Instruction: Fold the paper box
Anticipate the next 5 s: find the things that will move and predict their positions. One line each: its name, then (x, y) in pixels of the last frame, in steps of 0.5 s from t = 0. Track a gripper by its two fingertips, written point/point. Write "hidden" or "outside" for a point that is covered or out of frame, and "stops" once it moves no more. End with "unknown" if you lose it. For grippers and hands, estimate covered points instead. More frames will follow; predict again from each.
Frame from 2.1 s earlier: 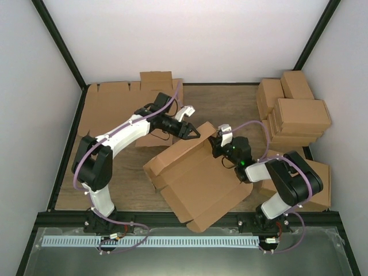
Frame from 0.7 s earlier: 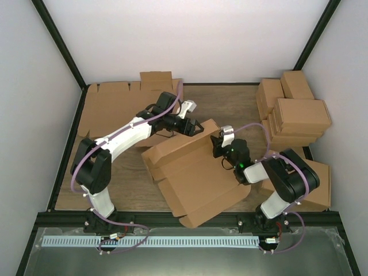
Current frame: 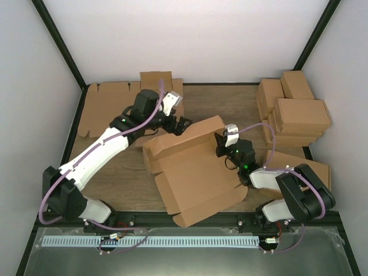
brown cardboard box: (194, 171) (193, 172) (193, 172) (193, 173) (194, 175) (194, 174) (192, 163) (189, 142) (189, 135) (188, 129) (187, 124)
robot's left gripper: (175, 111)/(192, 122) (153, 112)/(172, 121) (157, 108)/(176, 118) (180, 116)/(192, 122) (185, 124)/(195, 130) (188, 127)/(196, 132) (170, 99)/(187, 108) (151, 132)/(168, 137) (149, 157)/(163, 156) (147, 162)/(158, 161) (156, 162)/(160, 161)
robot's right gripper: (216, 133)/(216, 133) (214, 135)/(214, 135) (213, 134)/(213, 134) (210, 136)/(213, 134) (209, 132)/(213, 129) (212, 127)/(212, 126) (216, 121)/(216, 121) (230, 112)/(230, 112) (233, 114)/(233, 114) (236, 116)/(236, 116) (236, 115)/(236, 115)

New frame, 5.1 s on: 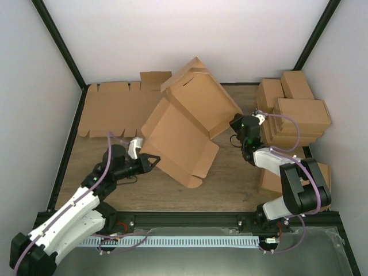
brown cardboard box: (187, 123) (170, 110) (171, 118) (185, 129) (187, 132) (187, 133) (186, 134) (187, 134) (190, 139) (189, 147) (193, 150)
robot's left gripper: (159, 159)/(160, 158) (157, 124)/(157, 124) (161, 133)/(161, 133) (162, 141)/(163, 141) (164, 144)/(164, 144) (155, 137)/(166, 142) (134, 125)/(154, 133) (116, 86)/(142, 88) (137, 90)/(155, 89) (160, 119)/(171, 119) (173, 120)/(181, 121)
robot's right gripper: (236, 115)/(237, 115) (222, 121)/(232, 132) (215, 124)/(230, 125) (210, 119)/(221, 118) (209, 120)/(218, 119) (219, 118)/(219, 118) (229, 120)/(229, 120) (233, 122)/(233, 122) (235, 122)/(235, 122) (229, 128)/(229, 128) (225, 130)/(226, 130)

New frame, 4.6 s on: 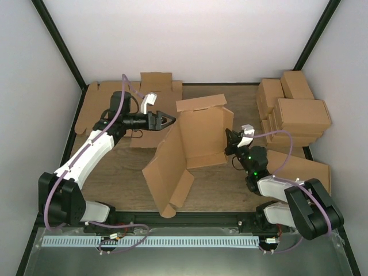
brown cardboard box: (189, 149) (193, 150) (196, 150) (201, 148) (203, 147) (205, 149) (206, 150) (206, 152) stops
robot's left gripper: (166, 120)/(175, 120) (174, 121)/(181, 122) (177, 122)/(183, 122) (181, 121)/(184, 123) (183, 120)/(185, 121) (187, 123)/(189, 124) (189, 125)/(190, 127) stops
robot's right gripper: (227, 129)/(227, 129) (225, 130)/(226, 130) (224, 131)/(227, 130) (224, 131)/(227, 130) (224, 131)/(228, 130) (225, 130)/(233, 128) (229, 132)/(245, 129) (233, 127)/(250, 125) (228, 99)/(247, 97) (219, 102)/(237, 100) (209, 111)/(224, 99)

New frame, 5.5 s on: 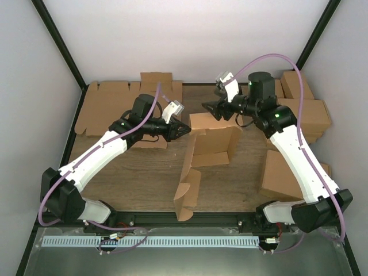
brown cardboard box: (206, 154) (202, 158) (201, 159) (201, 159) (199, 159) (199, 158) (201, 156) (203, 152) (204, 149) (202, 147) (201, 147)
robot's left gripper: (188, 128)/(190, 130) (187, 128)/(189, 130) (187, 128)/(189, 130) (187, 129)/(189, 131) (188, 129)/(190, 131) (188, 128)/(190, 131) (182, 129)/(190, 135) (182, 137)/(189, 143) (183, 138)/(190, 144) (179, 125)/(189, 133) (170, 107)/(186, 114)
robot's right gripper: (203, 105)/(214, 92) (205, 128)/(213, 118) (206, 120)/(214, 105) (209, 129)/(215, 110) (211, 140)/(216, 120) (212, 141)/(215, 121) (211, 138)/(213, 120) (209, 135)/(212, 118) (208, 132)/(210, 116) stops

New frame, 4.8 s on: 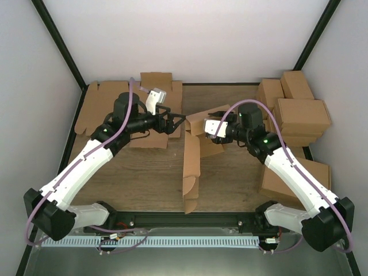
robot's left gripper: (170, 109)/(185, 117) (174, 108)/(189, 114) (181, 108)/(194, 112) (189, 110)/(199, 113) (190, 110)/(199, 114) (189, 109)/(198, 113) (189, 109)/(198, 113) (191, 112)/(199, 116) (191, 114)/(199, 117) (192, 117)/(199, 120) (192, 117)/(199, 121)
robot's right gripper: (207, 131)/(210, 114) (208, 130)/(211, 114) (206, 129)/(209, 113) (206, 124)/(209, 112) (203, 128)/(206, 112) (200, 126)/(205, 111) (199, 125)/(204, 110) (197, 128)/(204, 111) (197, 129)/(204, 112) (199, 131)/(206, 110) (205, 129)/(208, 113)

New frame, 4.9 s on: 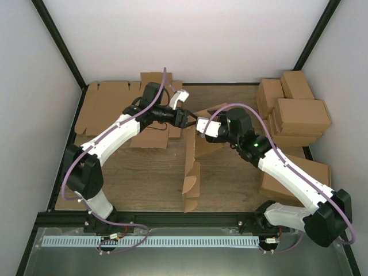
brown cardboard box: (202, 145) (201, 146) (194, 148) (188, 140) (187, 143) (186, 142) (188, 134) (189, 129) stops
robot's left gripper: (192, 117)/(199, 120) (192, 117)/(200, 120) (164, 93)/(181, 99) (133, 91)/(153, 91) (137, 123)/(152, 118) (132, 134)/(148, 128) (135, 140)/(151, 134) (144, 146)/(161, 143) (142, 147)/(161, 145) (143, 122)/(161, 120) (145, 110)/(156, 109)
robot's right gripper: (205, 128)/(209, 111) (205, 121)/(206, 112) (205, 112)/(205, 111) (211, 110)/(212, 109) (218, 151)/(221, 150) (215, 156)/(224, 155) (220, 157)/(221, 157) (214, 154)/(223, 153) (214, 151)/(227, 150) (220, 115)/(239, 117) (219, 96)/(236, 96)

